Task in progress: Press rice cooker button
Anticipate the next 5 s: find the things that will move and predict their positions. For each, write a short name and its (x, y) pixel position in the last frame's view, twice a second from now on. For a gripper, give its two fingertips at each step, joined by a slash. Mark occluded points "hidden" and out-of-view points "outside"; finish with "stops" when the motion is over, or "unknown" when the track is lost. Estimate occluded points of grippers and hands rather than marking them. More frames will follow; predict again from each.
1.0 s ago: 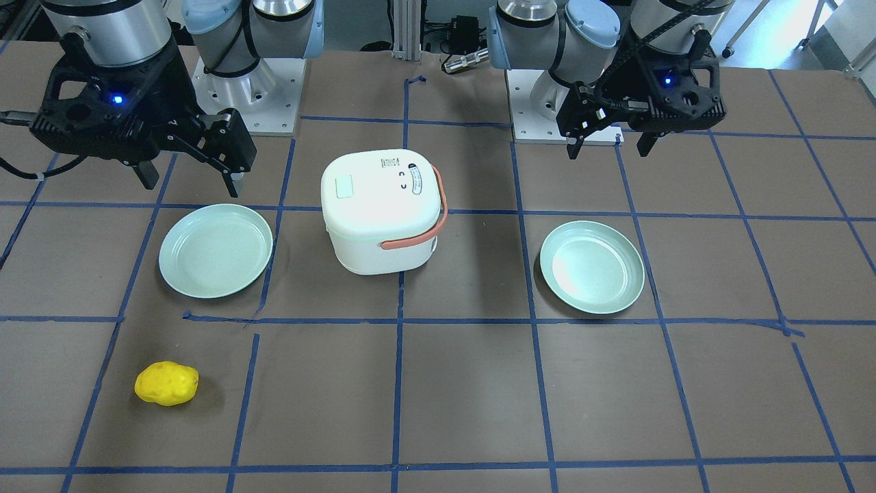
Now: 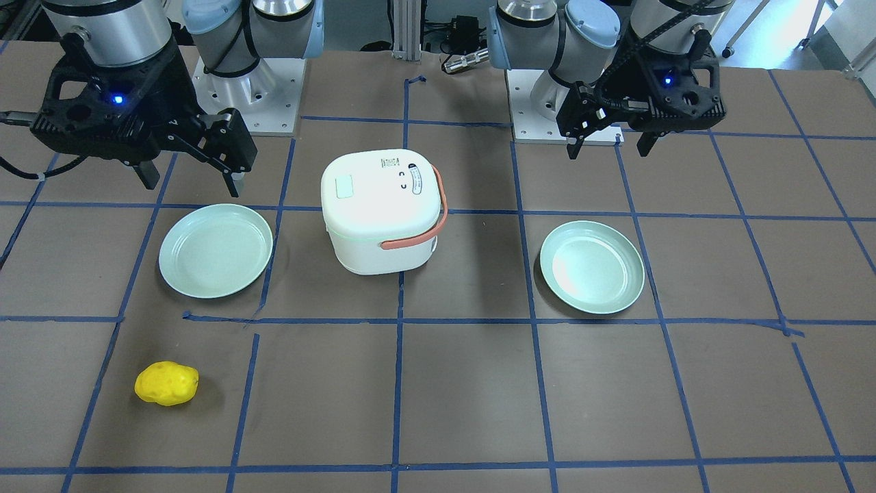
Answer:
white rice cooker lid: (381, 190) (381, 190) (381, 190) (381, 190) (381, 190) (381, 190) (381, 190) (381, 189) (382, 186) (401, 171) (419, 155)
robot's right gripper: (234, 192)/(157, 184) (235, 192)/(159, 184) (241, 193)/(166, 186) (273, 192)/(210, 185) (325, 180)/(302, 177) (332, 174)/(330, 174) (341, 190)/(341, 190) (341, 191)/(341, 191) (353, 192)/(325, 193) (320, 184)/(253, 184) (236, 185)/(160, 178)

